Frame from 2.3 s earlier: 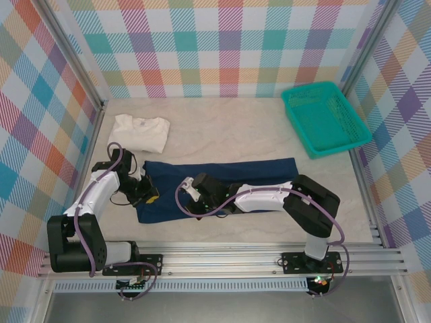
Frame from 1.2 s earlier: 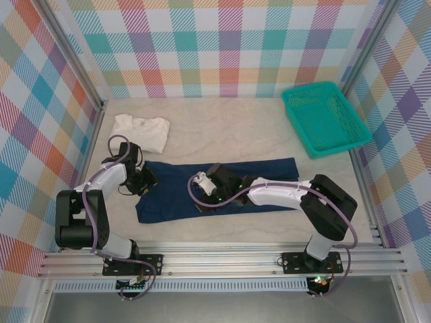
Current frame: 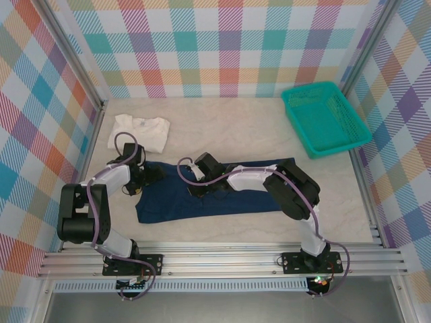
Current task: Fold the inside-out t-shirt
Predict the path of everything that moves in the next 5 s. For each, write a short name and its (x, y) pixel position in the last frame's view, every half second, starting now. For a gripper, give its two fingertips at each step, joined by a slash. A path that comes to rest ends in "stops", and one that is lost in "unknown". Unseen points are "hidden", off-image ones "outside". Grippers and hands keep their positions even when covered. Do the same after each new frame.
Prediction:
navy blue t-shirt: (215, 189) (216, 189) (218, 189) (218, 189) (204, 187) (192, 184) (191, 183) (202, 183) (206, 184) (209, 184) (211, 184)
robot's left gripper: (141, 188)/(161, 177) (149, 191)/(165, 184) (162, 191)/(167, 188) (160, 190)/(160, 190) (141, 179)/(141, 179) (120, 167)/(120, 167) (153, 159)/(153, 159) (191, 165)/(191, 166) (205, 170)/(205, 170) (206, 167)/(206, 167) (222, 169)/(230, 169)
robot's right gripper: (191, 190)/(193, 189) (191, 190)/(193, 189) (191, 190)/(193, 189) (191, 190)/(195, 188) (204, 175)/(211, 172) (239, 168)/(247, 165) (244, 172)/(253, 170) (251, 174)/(259, 173) (253, 179)/(262, 179) (251, 182)/(260, 182) (255, 184)/(264, 184)

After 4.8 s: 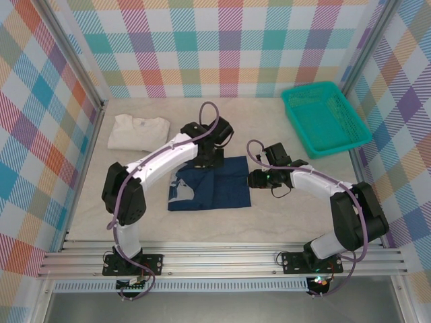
robot's left gripper: (211, 166)/(212, 166) (232, 167)/(245, 165) (189, 172)/(206, 167) (199, 176)/(210, 172) (213, 178)/(213, 178) (242, 189)/(243, 189) (240, 192)/(250, 196) (195, 182)/(207, 180) (192, 190)/(205, 189) (189, 192)/(202, 191) (186, 188)/(200, 187)
robot's right gripper: (251, 182)/(259, 182) (263, 182)/(273, 183) (241, 166)/(253, 167) (240, 165)/(244, 166) (242, 158)/(243, 158) (239, 155)/(244, 156) (249, 165)/(259, 167) (237, 184)/(240, 184) (251, 198)/(251, 198) (253, 200)/(260, 201) (237, 194)/(239, 194)

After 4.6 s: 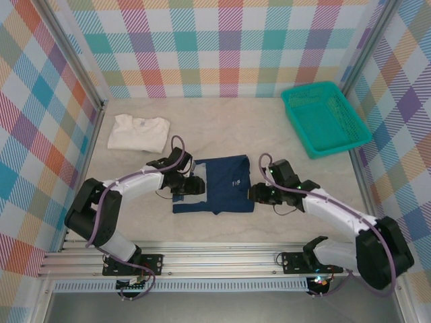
navy blue t-shirt: (213, 186) (216, 187) (218, 188) (219, 188) (219, 188) (218, 188) (217, 187) (214, 183) (213, 172) (215, 160) (218, 160)
robot's left gripper: (188, 191)/(202, 191) (186, 191)/(199, 190) (218, 207)/(231, 210) (189, 156)/(204, 152) (195, 157)/(208, 155) (202, 158)/(209, 157) (205, 158)/(206, 158) (198, 154)/(198, 154) (195, 146)/(195, 146) (194, 138)/(194, 138) (193, 89)/(193, 89)
robot's right gripper: (249, 195)/(256, 196) (239, 191)/(242, 192) (229, 155)/(233, 154) (250, 156)/(263, 159) (245, 162)/(258, 166) (240, 161)/(249, 163) (237, 160)/(241, 161) (233, 154)/(233, 154) (233, 142)/(234, 143) (233, 134)/(233, 134) (234, 88)/(235, 88)

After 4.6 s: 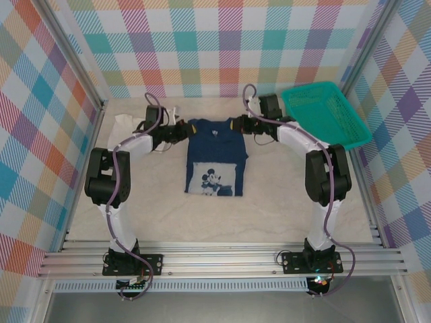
navy blue t-shirt: (215, 157) (219, 160) (223, 163) (226, 166) (227, 163) (227, 160) (228, 158) (228, 156) (230, 155) (228, 155) (221, 154)
robot's left gripper: (194, 131)/(194, 131) (193, 94)/(193, 94) (204, 162)/(205, 162) (203, 160)/(203, 160) (198, 157)/(203, 155) (191, 157)/(200, 153) (198, 152)/(207, 150) (195, 149)/(205, 148) (199, 159)/(213, 155) (217, 157)/(222, 155) (206, 150)/(207, 150)
robot's right gripper: (232, 126)/(233, 126) (234, 93)/(235, 93) (236, 160)/(237, 160) (237, 151)/(238, 151) (238, 145)/(241, 145) (247, 145)/(256, 145) (240, 148)/(247, 148) (245, 150)/(252, 150) (246, 152)/(254, 152) (245, 159)/(251, 159) (247, 155)/(255, 155)

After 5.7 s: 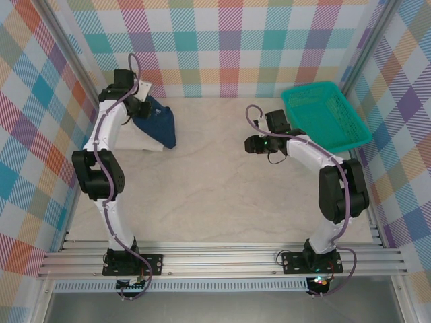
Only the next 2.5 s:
navy blue t-shirt: (155, 122) (143, 125) (139, 126) (135, 127) stops
robot's left gripper: (145, 111)/(146, 111) (126, 117)/(127, 117) (116, 121)/(123, 121) (94, 126)/(115, 122) (116, 156)/(137, 145) (132, 166)/(154, 161)
robot's right gripper: (247, 147)/(255, 146) (247, 149)/(255, 149) (247, 150)/(255, 149) (257, 147)/(271, 146) (281, 153)/(305, 153) (283, 157)/(306, 156)

